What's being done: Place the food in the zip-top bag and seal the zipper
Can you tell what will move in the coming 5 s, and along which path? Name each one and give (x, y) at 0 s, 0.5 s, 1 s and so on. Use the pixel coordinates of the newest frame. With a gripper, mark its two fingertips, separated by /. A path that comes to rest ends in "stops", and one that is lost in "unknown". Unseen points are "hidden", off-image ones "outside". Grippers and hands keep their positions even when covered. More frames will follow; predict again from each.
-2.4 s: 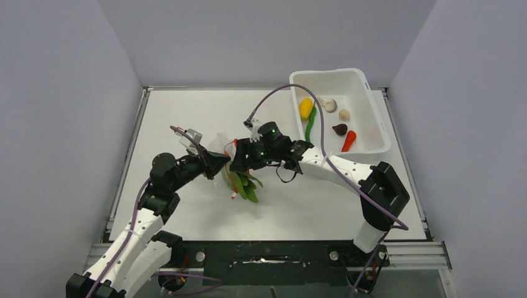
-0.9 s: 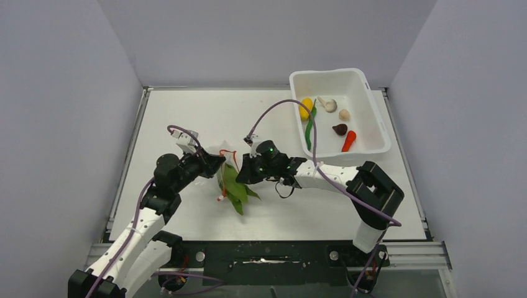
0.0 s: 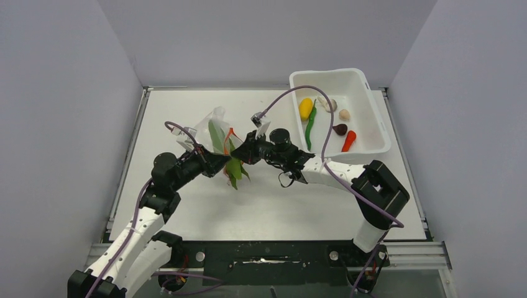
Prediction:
clear zip-top bag with red zipper: (218, 143) (221, 148) (221, 144) (220, 139) (228, 152) (228, 177) (227, 182) (230, 181) (237, 165) (241, 150) (236, 155)
green leafy vegetable: (228, 155) (227, 162) (225, 154) (224, 143) (231, 159) (231, 184) (231, 188) (234, 187) (243, 174) (250, 162) (244, 169)
robot's right gripper: (231, 152)/(231, 152) (226, 160)/(226, 160) (227, 162)/(227, 162) (231, 146)/(231, 146) (231, 147)/(231, 147) (235, 151)/(245, 147) (249, 159)/(259, 155) (243, 165)/(254, 157) (241, 149)/(241, 149) (240, 133)/(240, 133) (243, 139)/(243, 139)

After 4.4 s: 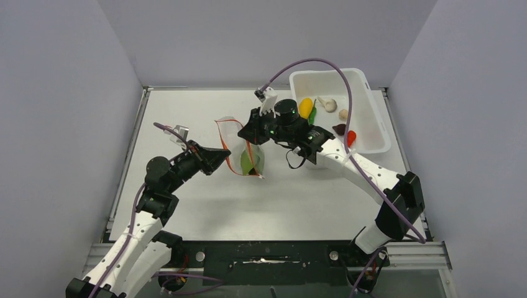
clear zip-top bag with red zipper: (242, 149) (237, 154) (232, 159) (228, 164) stops
green leafy vegetable: (251, 161) (245, 168) (238, 176) (233, 183) stops
robot's left gripper: (229, 150)/(229, 150) (229, 148)/(229, 148) (227, 148)/(227, 148) (230, 157)/(230, 157) stops
robot's right gripper: (239, 133)/(239, 133) (242, 137)/(242, 137) (241, 149)/(245, 147) (258, 136)/(272, 130) (308, 114)/(321, 113) (317, 108)/(325, 107) (317, 96)/(324, 94) (316, 97)/(322, 95) (320, 97)/(321, 97) (329, 84)/(329, 84) (312, 98)/(312, 98)

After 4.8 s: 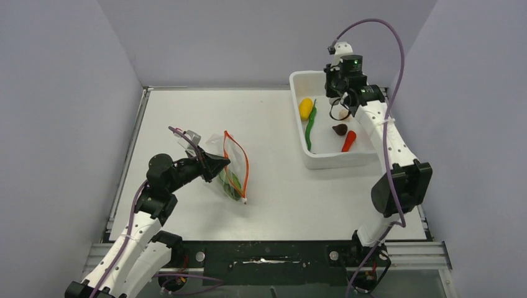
clear zip-top bag with red zipper: (227, 165) (230, 167) (233, 168) (236, 170) (239, 172) (242, 173) (246, 175) (249, 176) (251, 177) stops
green leafy vegetable: (231, 184) (233, 186) (235, 187) (237, 188) (239, 190) (241, 191) (243, 192) stops
robot's left gripper: (229, 159)/(229, 159) (230, 156)/(230, 156) (231, 156)/(231, 156) (232, 153)/(232, 153) (232, 151)/(232, 151) (234, 151)/(234, 151) (241, 157)/(241, 157) (244, 162)/(244, 162) (244, 160)/(245, 161) (207, 128)/(214, 135) (222, 154)/(227, 162)
robot's right gripper: (326, 87)/(327, 87) (292, 111)/(293, 111) (269, 128)/(269, 128) (247, 140)/(247, 140) (232, 145)/(237, 143) (248, 150)/(259, 142) (264, 191)/(266, 170) (262, 195)/(258, 176) (254, 185)/(254, 185) (251, 156)/(251, 156) (250, 155)/(250, 155)

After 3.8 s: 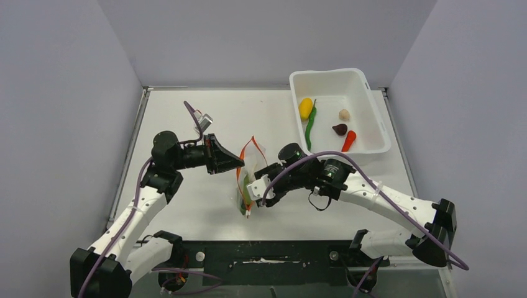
clear zip-top bag with red zipper: (250, 177) (251, 178) (253, 179) (254, 180) (255, 181) (256, 182) (257, 183) (258, 184) (260, 185) stops
robot's left gripper: (245, 162)/(245, 162) (223, 133)/(229, 137) (216, 147)/(223, 157) (224, 157)/(226, 160) (228, 164)/(228, 164) (231, 168)/(231, 168) stops
robot's right gripper: (258, 191)/(255, 181) (248, 167)/(248, 167) (250, 157)/(250, 157) (248, 157)/(248, 157) (248, 160)/(251, 149) (252, 161)/(255, 156) (253, 168)/(257, 160) (253, 169)/(258, 163) (236, 182)/(239, 174) (230, 184)/(230, 184) (247, 184)/(248, 183)

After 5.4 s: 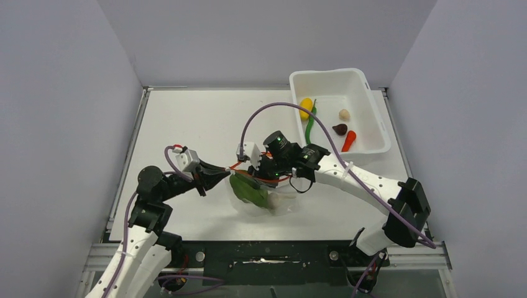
clear zip-top bag with red zipper: (263, 188) (260, 189) (257, 190) (255, 191) (252, 191) (249, 192) (247, 193) (244, 194) (241, 195) (239, 196) (236, 197)
green leafy vegetable: (249, 191) (247, 192) (244, 193) (242, 193) (239, 194) (237, 195) (234, 196) (232, 196) (229, 197) (227, 198) (224, 199)
off-white mushroom: (281, 200) (277, 201) (273, 201) (269, 202) (265, 203) (261, 203) (257, 204) (253, 204) (249, 205) (245, 206) (241, 206)
robot's right gripper: (254, 186)/(254, 186) (251, 184)/(252, 181) (258, 170)/(262, 162) (254, 160)/(258, 155) (264, 133)/(273, 125) (299, 107)/(309, 103) (270, 147)/(274, 138) (250, 181)/(252, 173) (243, 187)/(248, 173) (233, 196)/(238, 176) (223, 199)/(228, 180)

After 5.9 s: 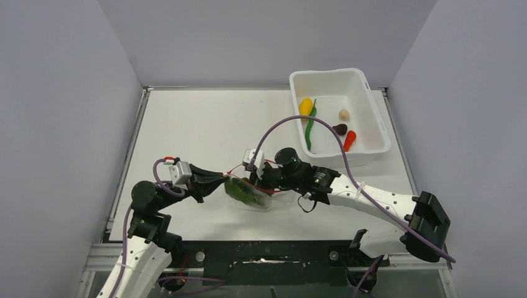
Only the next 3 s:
clear zip-top bag with red zipper: (254, 188) (261, 182) (268, 176) (276, 171) stops
green leafy vegetable: (243, 192) (247, 185) (254, 178) (263, 172) (266, 173) (268, 176) (272, 174)
off-white mushroom: (263, 201) (266, 192) (270, 187) stops
robot's left gripper: (228, 175)/(228, 175) (228, 174)/(228, 174) (228, 170)/(228, 170) (223, 164)/(229, 178) (226, 166)/(232, 181) (234, 177)/(235, 181) (232, 179)/(232, 179)
robot's right gripper: (245, 186)/(245, 186) (254, 178)/(255, 177) (251, 179)/(251, 178) (266, 167)/(266, 166) (273, 167)/(273, 166) (272, 169)/(272, 168) (278, 166)/(278, 165)

